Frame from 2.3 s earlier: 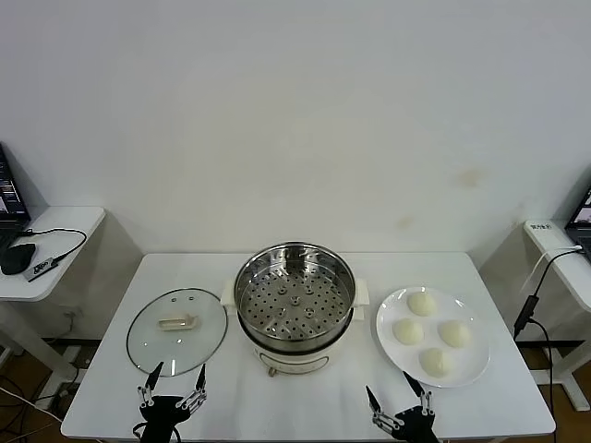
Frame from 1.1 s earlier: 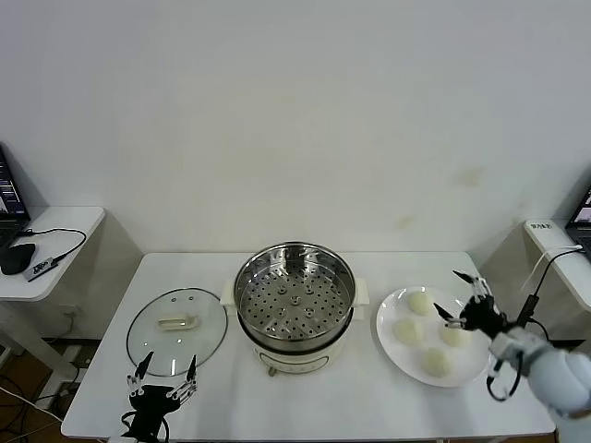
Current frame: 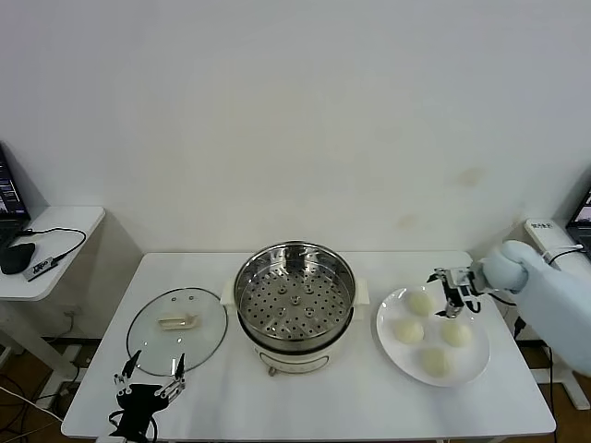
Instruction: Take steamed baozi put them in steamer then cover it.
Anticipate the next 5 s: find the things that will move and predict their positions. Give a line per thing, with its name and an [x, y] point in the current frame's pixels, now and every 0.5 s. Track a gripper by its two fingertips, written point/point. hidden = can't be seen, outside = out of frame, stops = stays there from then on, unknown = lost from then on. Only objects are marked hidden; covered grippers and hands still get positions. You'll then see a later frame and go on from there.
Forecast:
white baozi: [421, 303] [422, 300] [424, 297] [425, 294] [396, 247] [337, 236] [298, 256] [290, 267] stops
robot's left gripper: [142, 348]/[184, 351] [142, 348]/[184, 351] [142, 348]/[184, 351] [146, 344]/[188, 348] [146, 340]/[188, 344] [136, 341]/[180, 344] [131, 340]/[174, 342] [129, 339]/[173, 341] [129, 337]/[174, 339] [132, 328]/[177, 332] [134, 330]/[178, 334]
robot's right gripper: [423, 285]/[429, 315] [419, 289]/[426, 316] [423, 294]/[427, 312] [424, 271]/[429, 290] [378, 220]/[385, 241] [305, 234]/[318, 253] [281, 260]/[300, 272] [280, 268]/[303, 277] [282, 252]/[313, 268] [342, 235]/[365, 264] [406, 268]/[421, 302]

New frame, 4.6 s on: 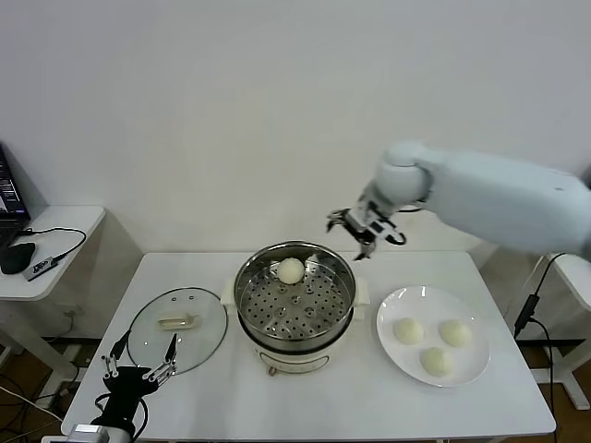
white baozi: [408, 331] [408, 331] [408, 331] [408, 331] [408, 330] [399, 307] [384, 270] [342, 248] [281, 270] [264, 293] [265, 298]
robot's right gripper: [359, 238]/[380, 269] [411, 277]/[425, 312] [420, 309]/[432, 343] [407, 314]/[417, 345] [406, 320]/[413, 343] [410, 308]/[416, 329] [394, 252]/[399, 274] [319, 237]/[323, 262] [268, 272]/[271, 296] [268, 289]/[270, 312] [268, 280]/[271, 312]

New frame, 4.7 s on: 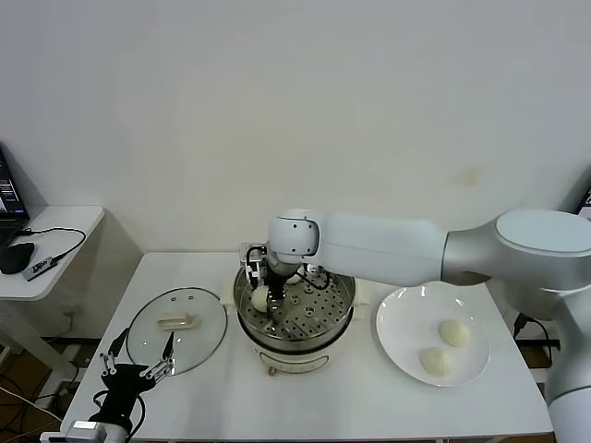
white baozi: [436, 361] [436, 361] [436, 361] [436, 361] [436, 361] [436, 361] [437, 360] [434, 353] [440, 319] [403, 249] [331, 258]
robot's left gripper: [131, 326]/[174, 330] [132, 324]/[176, 328] [140, 324]/[184, 330] [144, 328]/[187, 335] [144, 331]/[187, 337] [141, 331]/[184, 337] [141, 331]/[184, 337] [141, 329]/[185, 335] [146, 325]/[189, 331] [141, 325]/[185, 331] [133, 325]/[178, 330]
robot's right gripper: [267, 288]/[269, 312] [274, 273]/[279, 307] [337, 260]/[349, 295] [416, 293]/[429, 329] [446, 336]/[460, 372] [440, 343]/[453, 377] [435, 349]/[444, 376] [435, 339]/[442, 363] [436, 295]/[442, 319] [384, 234]/[391, 258] [309, 254]/[323, 277]

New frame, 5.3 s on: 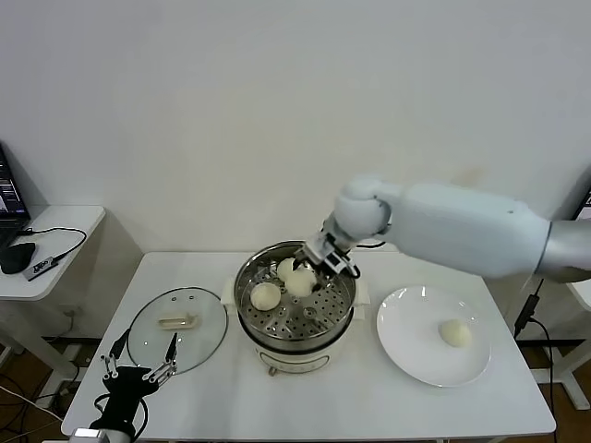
white baozi: [301, 281] [295, 310] [295, 322] stops
robot's right gripper: [292, 281]/[310, 300] [287, 306]/[311, 319] [283, 315]/[312, 328] [288, 279]/[320, 300] [357, 243]/[378, 274] [430, 276]/[443, 309] [460, 304]/[470, 336] [463, 318]/[472, 350] [458, 321]/[465, 350] [456, 322]/[461, 345] [458, 317]/[462, 336]

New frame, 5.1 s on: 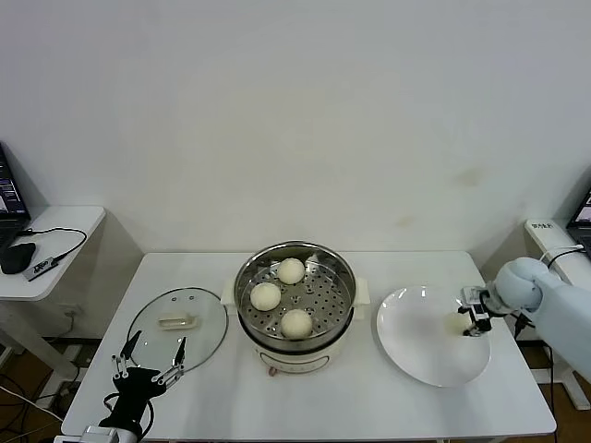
white baozi: [458, 323] [419, 282] [379, 253] [334, 271] [316, 284] [316, 289] stops
robot's left gripper: [143, 329]/[186, 335] [146, 324]/[190, 331] [145, 323]/[188, 330] [138, 321]/[182, 328] [136, 323]/[179, 329] [136, 322]/[180, 328] [138, 321]/[182, 328] [137, 321]/[180, 327] [137, 323]/[180, 328] [119, 310]/[160, 324] [141, 313]/[159, 336]
robot's right gripper: [459, 314]/[463, 332] [437, 272]/[440, 293] [366, 241]/[368, 263] [324, 264]/[326, 286] [322, 279]/[323, 300] [322, 268]/[323, 302] [322, 251]/[320, 286] [334, 222]/[319, 256] [372, 218]/[341, 241] [446, 265]/[408, 274] [480, 310]/[441, 312]

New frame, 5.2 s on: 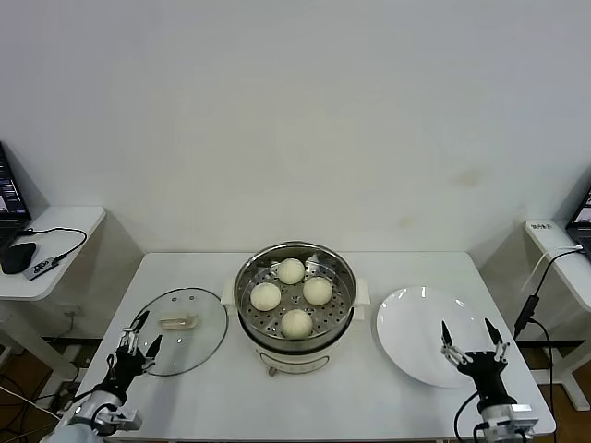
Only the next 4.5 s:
glass lid with cream handle: [177, 331] [177, 331] [177, 331] [177, 330] [177, 330] [175, 329] [170, 327] [145, 315] [164, 292] [227, 282]
robot's left gripper: [151, 309]/[164, 333] [171, 298]/[179, 322] [175, 293]/[181, 316] [173, 288]/[179, 311] [174, 289]/[180, 309] [178, 299]/[180, 306] [173, 295]/[173, 297] [136, 282]/[137, 284] [163, 253]/[165, 256] [227, 244]/[228, 246]
robot's right gripper: [486, 320]/[445, 321] [493, 334]/[452, 334] [493, 339]/[452, 338] [490, 341]/[449, 341] [486, 343]/[446, 343] [485, 344]/[445, 344] [480, 341]/[440, 342] [472, 337]/[432, 340] [470, 335]/[431, 340] [458, 340]/[420, 347]

